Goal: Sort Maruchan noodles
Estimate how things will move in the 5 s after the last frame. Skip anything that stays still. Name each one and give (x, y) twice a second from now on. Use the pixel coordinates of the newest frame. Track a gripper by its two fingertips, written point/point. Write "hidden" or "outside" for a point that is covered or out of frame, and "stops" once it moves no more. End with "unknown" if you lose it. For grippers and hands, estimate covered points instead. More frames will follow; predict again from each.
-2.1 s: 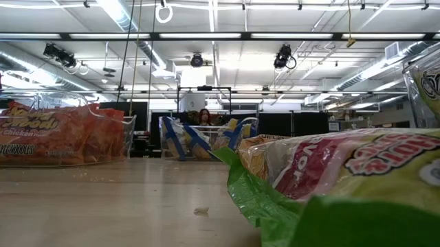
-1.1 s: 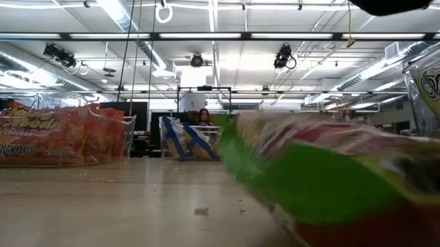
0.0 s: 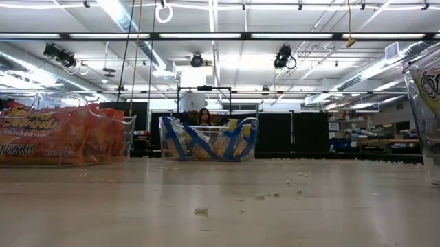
clear bin with yellow-green noodle packets: (428, 113) (428, 113) (432, 113) (434, 111) stops

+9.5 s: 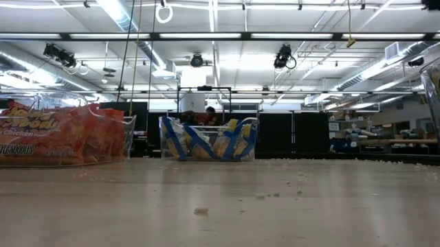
robot's left gripper: outside outside outside outside outside outside outside (118, 64)/(133, 62) (102, 118)/(122, 115) (95, 144)/(116, 145) (104, 143)/(108, 144)
robot's right gripper: outside outside outside outside outside outside outside outside outside/(418, 19) (352, 22)/(354, 42) (348, 15)/(350, 35)

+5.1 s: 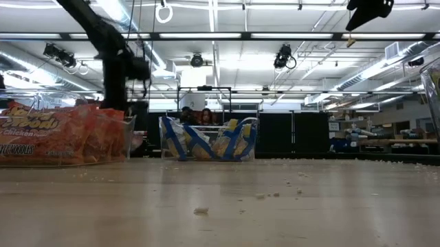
clear bin with yellow-green noodle packets: (437, 110) (437, 110) (437, 110) (437, 110) (437, 110) (437, 110) (437, 110) (437, 110) (436, 110) (432, 113) (428, 115)
red and tan noodle packet: (128, 142) (181, 43) (235, 7) (253, 2) hidden hidden hidden (345, 8) hidden hidden hidden
robot's left gripper: (113, 136)/(113, 136) (168, 45)/(168, 45) outside outside outside outside outside outside outside outside outside
robot's right gripper: (349, 12)/(349, 32) outside/(322, 9) outside outside outside outside outside outside outside outside outside

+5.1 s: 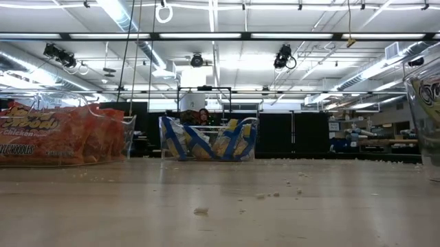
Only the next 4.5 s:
clear bin with yellow-green noodle packets: (427, 115) (433, 101) (439, 86) (437, 99) stops
robot's left gripper: outside (285, 47)/(309, 10) (336, 85)/(369, 55) (335, 87)/(365, 61) (314, 26)/outside outside outside outside outside outside

